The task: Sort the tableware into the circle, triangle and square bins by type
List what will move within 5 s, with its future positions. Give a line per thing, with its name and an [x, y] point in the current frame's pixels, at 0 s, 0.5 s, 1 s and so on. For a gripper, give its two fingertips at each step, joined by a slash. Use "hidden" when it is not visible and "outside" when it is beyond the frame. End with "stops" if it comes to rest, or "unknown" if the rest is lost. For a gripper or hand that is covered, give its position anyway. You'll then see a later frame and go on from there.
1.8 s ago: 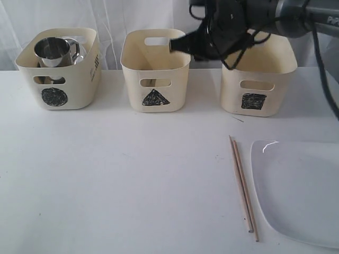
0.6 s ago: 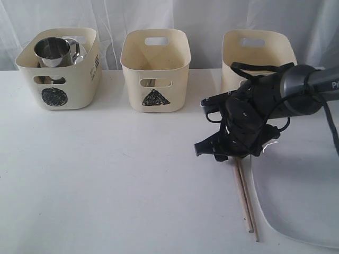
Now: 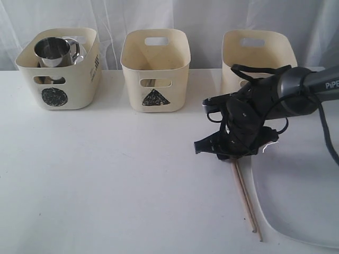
wooden chopstick: [246, 190] [239, 195] [235, 198] [235, 198] [234, 198] [229, 198] [225, 198] [225, 198] [225, 198] [225, 197] [223, 182]
wooden chopstick: [240, 184] [233, 189] [228, 192] [228, 192] [228, 192] [222, 193] [205, 194] [202, 195] stops
robot's right gripper: [223, 160]/[238, 157] [219, 163]/[225, 162] [213, 140]/[213, 140] [215, 165]/[235, 161] [214, 185]/[234, 180] [213, 182]/[220, 180] [205, 133]/[205, 133] [207, 161]/[221, 159] [212, 181]/[225, 179] [212, 185]/[225, 182] [212, 175]/[215, 174]

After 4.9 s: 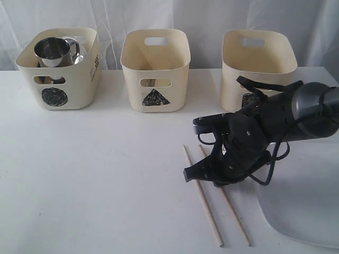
wooden chopstick: [225, 195] [216, 101] [204, 34] [183, 21] [164, 54] [158, 74] stops
wooden chopstick: [202, 195] [202, 195] [202, 195] [202, 195] [202, 195] [202, 195] [202, 195] [202, 195] [202, 195] [188, 146] [174, 65]
robot's right gripper: [216, 182]/[219, 181] [201, 92]/[204, 93] [209, 17]/[211, 18] [191, 3]/[193, 4] [165, 25]/[176, 29] [186, 111]/[199, 107] [202, 168]/[216, 163] [186, 179]/[204, 171] [187, 192]/[206, 186] [176, 156]/[179, 156] [184, 36]/[187, 37]

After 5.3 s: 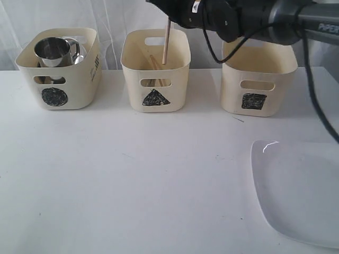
wooden chopstick: [169, 16] [166, 42] [161, 59] [158, 73] stops
white square plate: [307, 193] [307, 193] [307, 193] [307, 193] [307, 193] [308, 191] [300, 190] [281, 171] [271, 134] [270, 87] [269, 38]
robot's right gripper: [169, 8]/[172, 9] [164, 22]/[173, 24] [204, 91]/[216, 86] [256, 217]/[272, 193] [255, 236]/[272, 212] [268, 229]/[282, 207] [272, 227]/[278, 219] [238, 200]/[243, 196] [242, 162]/[245, 160] [250, 108]/[253, 106] [240, 32]/[243, 29]

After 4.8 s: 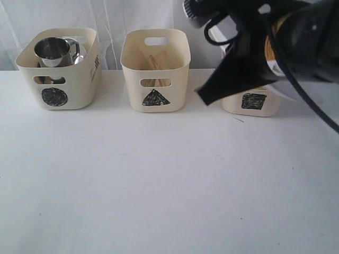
white square plate: [271, 53] [266, 14] [252, 35] [246, 53] [245, 60] stops
robot's right gripper: [235, 57]/[238, 54] [231, 2]/[234, 1] [215, 16]/[217, 15] [218, 35]/[221, 34] [225, 26]/[244, 20] [311, 111]/[312, 111] outside outside outside outside outside

